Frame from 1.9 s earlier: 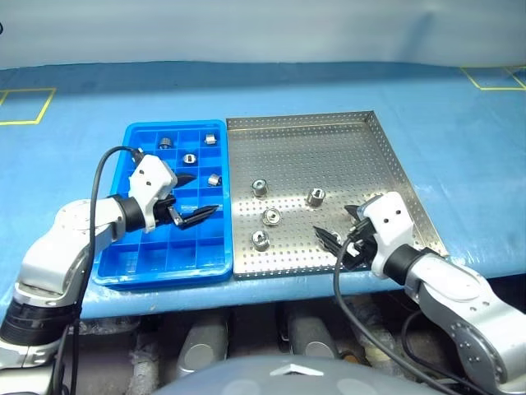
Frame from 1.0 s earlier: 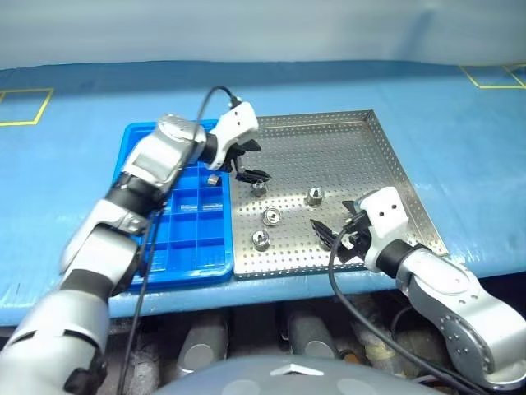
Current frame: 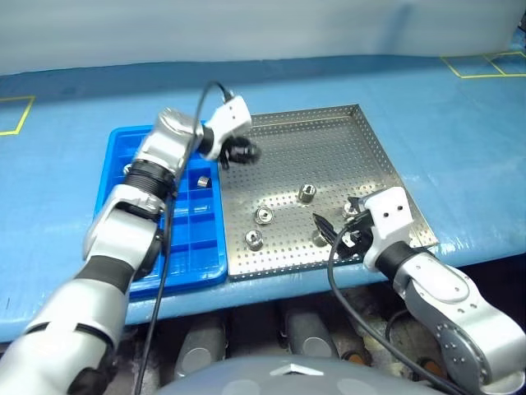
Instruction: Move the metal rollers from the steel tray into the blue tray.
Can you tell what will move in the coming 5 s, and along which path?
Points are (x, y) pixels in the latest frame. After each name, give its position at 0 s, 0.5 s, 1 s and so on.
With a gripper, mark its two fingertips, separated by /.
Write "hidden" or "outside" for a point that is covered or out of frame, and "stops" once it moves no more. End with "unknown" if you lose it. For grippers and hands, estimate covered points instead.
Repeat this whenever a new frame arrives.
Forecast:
metal roller: (251, 153) (150, 155) (143, 171) (135, 188) (138, 200) hidden hidden hidden (108, 226) (115, 221) hidden
metal roller: (263, 216) hidden hidden (273, 216) (277, 216) (265, 215) (255, 214) (253, 214) (253, 211) (209, 173) (164, 183)
metal roller: (254, 239) (263, 239) (262, 239) (261, 239) (264, 239) (254, 239) (246, 239) (244, 239) (243, 239) (248, 239) (265, 239)
metal roller: (307, 193) hidden hidden hidden hidden (305, 193) (297, 191) (295, 190) (293, 189) (299, 190) (322, 196)
metal roller: (320, 238) (330, 242) hidden hidden hidden (319, 236) (314, 233) (312, 232) (311, 230) (315, 233) hidden
metal roller: (350, 210) (363, 216) (363, 216) (363, 216) (367, 219) (353, 212) (341, 206) (338, 204) (337, 203) hidden (366, 217)
left gripper: (256, 148)/(255, 160) (145, 146)/(162, 160) (140, 163)/(152, 177) (134, 179)/(143, 194) (154, 166)/(167, 182) (245, 162)/(253, 185) (258, 193)/(257, 215) (256, 201)/(252, 223) (255, 201)/(251, 222) (204, 165)/(213, 184) (157, 174)/(175, 191)
right gripper: (313, 214)/(348, 197) (250, 198)/(278, 176) (249, 201)/(277, 179) (249, 204)/(277, 182) (255, 201)/(284, 181) (306, 211)/(341, 196) (319, 218)/(356, 206) (319, 217)/(357, 206) (320, 215)/(359, 204) (283, 202)/(317, 187) (232, 214)/(254, 186)

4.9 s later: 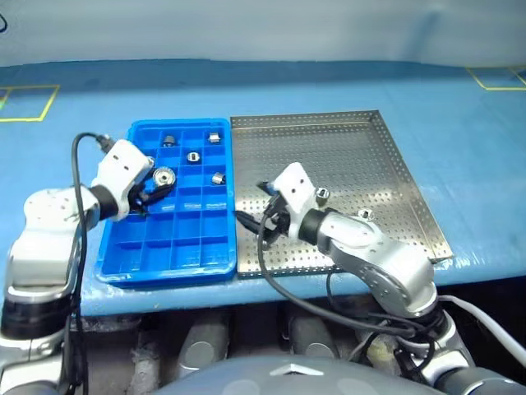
metal roller: hidden hidden hidden (141, 204) hidden hidden (125, 213) (159, 194) (170, 188) (158, 194) (145, 202)
metal roller: (164, 178) (168, 203) (167, 222) (163, 225) hidden hidden (148, 230) (178, 215) (187, 209) (177, 214) (173, 216)
metal roller: (265, 239) hidden hidden (258, 239) (245, 239) (244, 234) (204, 199) (131, 236) (136, 229) (140, 240) (141, 247)
metal roller: (321, 196) (326, 198) (326, 199) (313, 194) (296, 190) (287, 188) hidden (339, 204) (349, 209) (339, 205) (326, 200)
metal roller: hidden hidden hidden hidden (314, 231) (306, 228) hidden (351, 250) (358, 257) hidden hidden
metal roller: (365, 216) (370, 221) (370, 221) (358, 213) (339, 204) (330, 200) (348, 209) (383, 230) (393, 239) (383, 232) (370, 224)
left gripper: (156, 170)/(174, 186) (159, 193)/(178, 211) (193, 187)/(209, 214) (251, 181)/(251, 216) (258, 223)/(239, 251) (250, 223)/(238, 242) (202, 188)/(209, 207) (122, 228)/(142, 245) (127, 222)/(147, 236) (132, 225)/(156, 242) (169, 200)/(190, 223)
right gripper: (234, 211)/(256, 184) (226, 222)/(247, 192) (238, 222)/(262, 192) (278, 218)/(309, 194) (300, 225)/(335, 207) (298, 213)/(335, 196) (248, 188)/(281, 161) (182, 225)/(201, 186) (181, 251)/(196, 210) (205, 233)/(225, 196) (243, 212)/(266, 183)

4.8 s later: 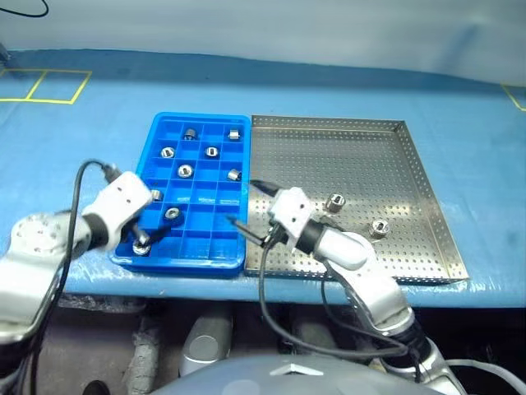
metal roller: (155, 196) (130, 211) (105, 226) hidden (119, 217) (121, 216) (121, 216) (128, 212) (140, 204) (155, 195) (155, 195)
metal roller: (173, 216) hidden hidden hidden hidden (144, 232) (144, 232) hidden hidden (174, 215) (174, 215)
metal roller: (141, 247) hidden hidden hidden (115, 265) (116, 264) (116, 264) hidden hidden (146, 240) (146, 240)
metal roller: (335, 203) (313, 196) (290, 189) (290, 189) (301, 192) (304, 193) (302, 192) (267, 174) (216, 159) (195, 192) (205, 195)
metal roller: hidden hidden (304, 229) (307, 230) hidden (320, 235) (321, 235) hidden hidden (348, 249) (348, 249)
metal roller: (379, 229) (356, 216) (333, 203) hidden (344, 206) hidden (348, 207) (354, 212) (366, 220) (381, 229) (381, 229)
left gripper: (145, 207)/(171, 228) (205, 188)/(220, 214) (265, 168)/(268, 201) (252, 171)/(263, 209) (238, 181)/(262, 212) (238, 185)/(263, 213) (240, 187)/(264, 216) (215, 191)/(244, 216) (177, 199)/(213, 219) (159, 210)/(197, 230) (168, 201)/(206, 220)
right gripper: (227, 217)/(249, 181) (267, 205)/(290, 186) (308, 193)/(332, 190) (288, 181)/(306, 170) (271, 190)/(295, 186) (280, 184)/(304, 181) (288, 194)/(308, 187) (259, 181)/(275, 170) (210, 169)/(225, 155) (189, 200)/(204, 186) (194, 201)/(213, 189)

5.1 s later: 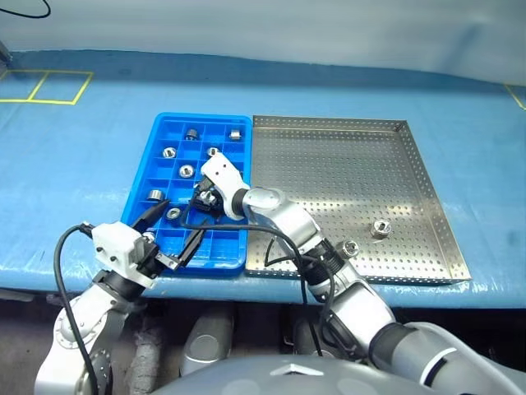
metal roller: (155, 195) (142, 202) (129, 210) (124, 212) (132, 208) (144, 202) (154, 196) hidden (115, 220) stops
metal roller: (174, 215) (163, 221) (151, 228) (146, 230) (154, 227) (165, 221) (173, 216) hidden (139, 236) stops
metal roller: (146, 240) hidden hidden hidden hidden hidden (145, 242) hidden (112, 269) stops
metal roller: (207, 197) (196, 198) (185, 200) (180, 202) (187, 200) (198, 197) (207, 194) (202, 196) (183, 203) (171, 207) hidden
metal roller: (348, 249) (339, 244) (330, 238) (325, 235) (293, 205) (251, 191) (228, 211) (226, 225) hidden hidden hidden
metal roller: (381, 229) hidden hidden hidden hidden hidden (382, 230) hidden (345, 211) stops
left gripper: (169, 200)/(207, 220) (190, 195)/(224, 218) (211, 190)/(240, 215) (219, 190)/(245, 217) (194, 199)/(224, 221) (167, 208)/(201, 226) (157, 212)/(195, 229) (176, 192)/(212, 212) (216, 177)/(246, 202) (238, 177)/(263, 204) (232, 179)/(258, 204)
right gripper: (193, 202)/(215, 189) (245, 213)/(268, 205) (298, 223)/(321, 220) (313, 235)/(334, 228) (284, 211)/(300, 197) (242, 197)/(257, 182) (219, 217)/(236, 204) (276, 209)/(297, 200) (337, 202)/(359, 201) (345, 205)/(368, 208) (334, 203)/(356, 205)

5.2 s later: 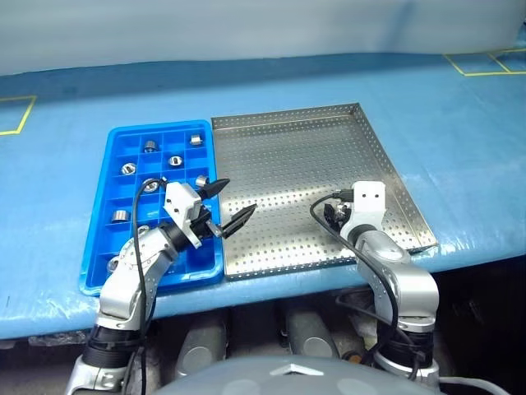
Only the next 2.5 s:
metal roller: (121, 216) (138, 207) (155, 197) hidden hidden hidden
metal roller: (144, 233) (158, 225) (173, 217) (171, 219) (160, 225) (150, 231)
metal roller: (116, 265) (131, 254) (145, 243) hidden hidden hidden
metal roller: hidden hidden (206, 194) hidden hidden (184, 204)
metal roller: hidden hidden (229, 225) hidden hidden (210, 232)
metal roller: (341, 211) (274, 204) (206, 198) (193, 226) (187, 241) (182, 257)
left gripper: (230, 179)/(256, 204) (175, 200)/(210, 219) (121, 220)/(164, 234) (130, 199)/(172, 213) (153, 164)/(193, 181) (177, 128)/(213, 150)
right gripper: (327, 207)/(348, 206) (263, 207)/(282, 200) (198, 207)/(215, 193) (218, 212)/(241, 197) (255, 201)/(285, 184) (291, 190)/(329, 171)

